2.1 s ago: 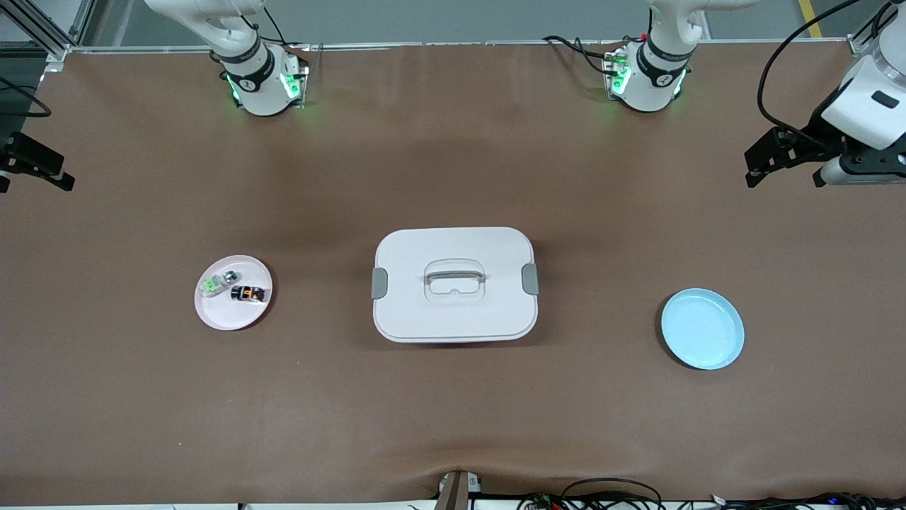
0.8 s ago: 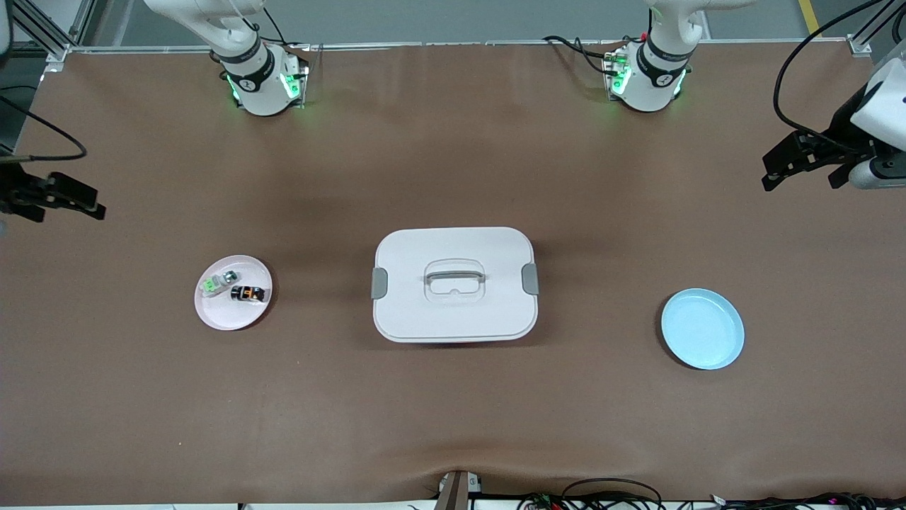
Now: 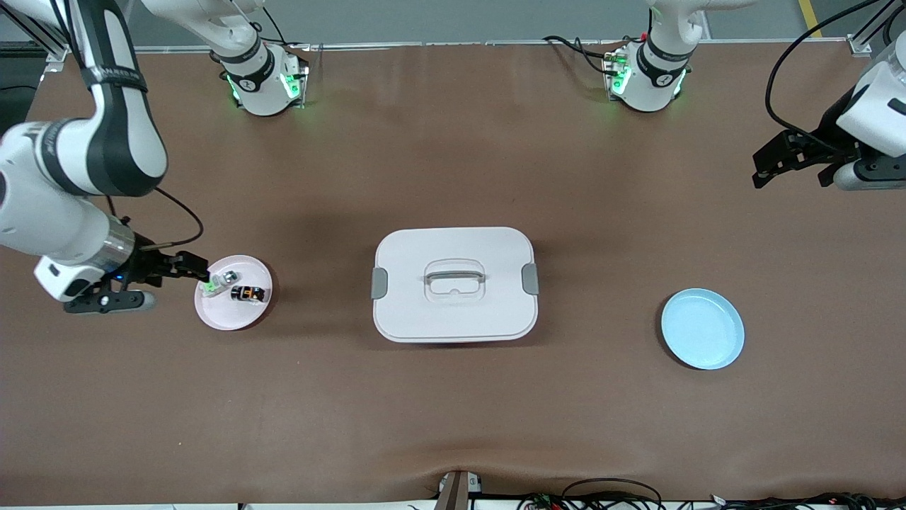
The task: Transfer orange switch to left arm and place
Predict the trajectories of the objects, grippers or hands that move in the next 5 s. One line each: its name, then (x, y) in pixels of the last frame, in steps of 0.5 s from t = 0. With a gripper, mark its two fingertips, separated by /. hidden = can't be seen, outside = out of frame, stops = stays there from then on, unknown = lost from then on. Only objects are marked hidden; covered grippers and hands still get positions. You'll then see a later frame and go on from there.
orange and black switch: (248, 293) (248, 293) (248, 293) (248, 293) (248, 293) (248, 293) (250, 291) (254, 284) (266, 278) (326, 271) (383, 274)
robot's left gripper: (756, 184)/(816, 183) (751, 188)/(810, 187) (751, 188)/(810, 187) (746, 187)/(805, 187) (746, 187)/(805, 187) (747, 187)/(806, 187) (746, 189)/(805, 188) (749, 189)/(809, 188) (751, 189)/(810, 188) (749, 190)/(808, 189) (690, 181)/(740, 185)
robot's right gripper: (163, 282)/(207, 278) (193, 284)/(232, 282) (206, 298)/(243, 297) (213, 296)/(249, 296) (226, 294)/(262, 293) (228, 293)/(263, 292) (229, 293)/(263, 292) (234, 292)/(260, 291) (241, 273)/(269, 277) (308, 257)/(334, 272) (373, 252)/(391, 279)

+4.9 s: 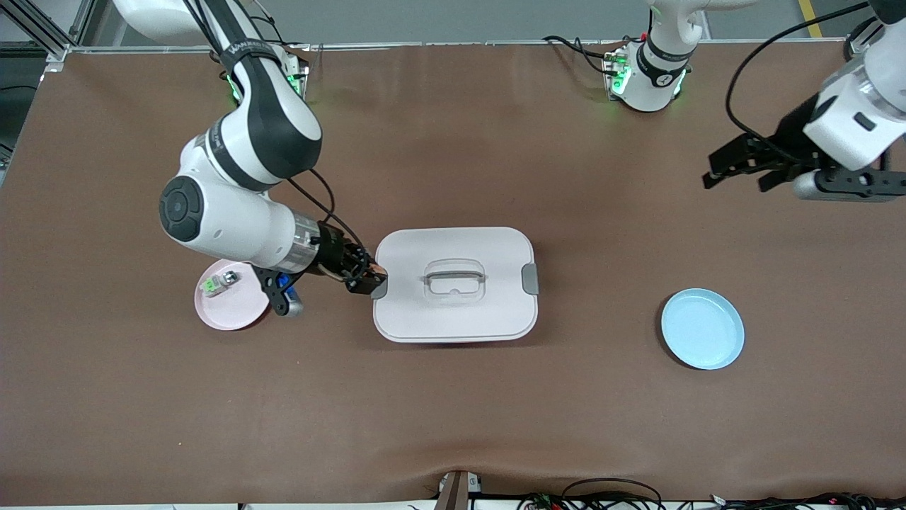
orange and black switch: (374, 276) (438, 266) (493, 260) (526, 244) (551, 222) (566, 210) (575, 213) (616, 226) (688, 254) (712, 283) (708, 304)
robot's left gripper: (705, 183)/(755, 187) (607, 170)/(656, 182) (577, 183)/(619, 196) (550, 194)/(589, 208) (542, 203)/(576, 218) (535, 204)/(563, 217) (542, 205)/(560, 212) (598, 222)/(616, 232) (681, 249)/(698, 263) (709, 278)/(721, 295) (708, 299)/(713, 316)
robot's right gripper: (364, 253)/(382, 279) (437, 242)/(447, 277) (500, 232)/(500, 270) (533, 217)/(530, 256) (557, 192)/(555, 231) (569, 181)/(567, 220) (570, 178)/(569, 218) (549, 192)/(556, 237) (451, 269)/(476, 302) (333, 279)/(379, 295) (248, 280)/(302, 289)

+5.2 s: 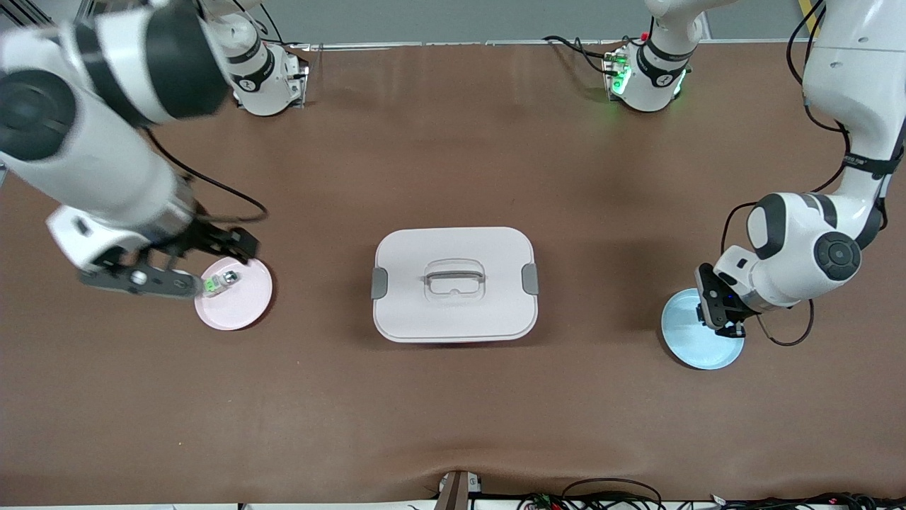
robot's left gripper: (702, 308)/(706, 324) (691, 316)/(694, 332) (693, 315)/(699, 338) (707, 317)/(723, 355) (710, 307)/(747, 339) (719, 291)/(770, 309) (740, 255)/(797, 259) (763, 230)/(825, 233) (769, 203)/(831, 205) (759, 178)/(819, 179) (742, 162)/(803, 163)
robot's right gripper: (188, 252)/(247, 259) (131, 219)/(196, 222) (104, 237)/(167, 236) (47, 200)/(108, 203) (24, 190)/(84, 193) (24, 204)/(85, 207) (23, 198)/(84, 202) (19, 181)/(80, 186) (28, 179)/(87, 184) (34, 173)/(92, 178) (34, 173)/(92, 179)

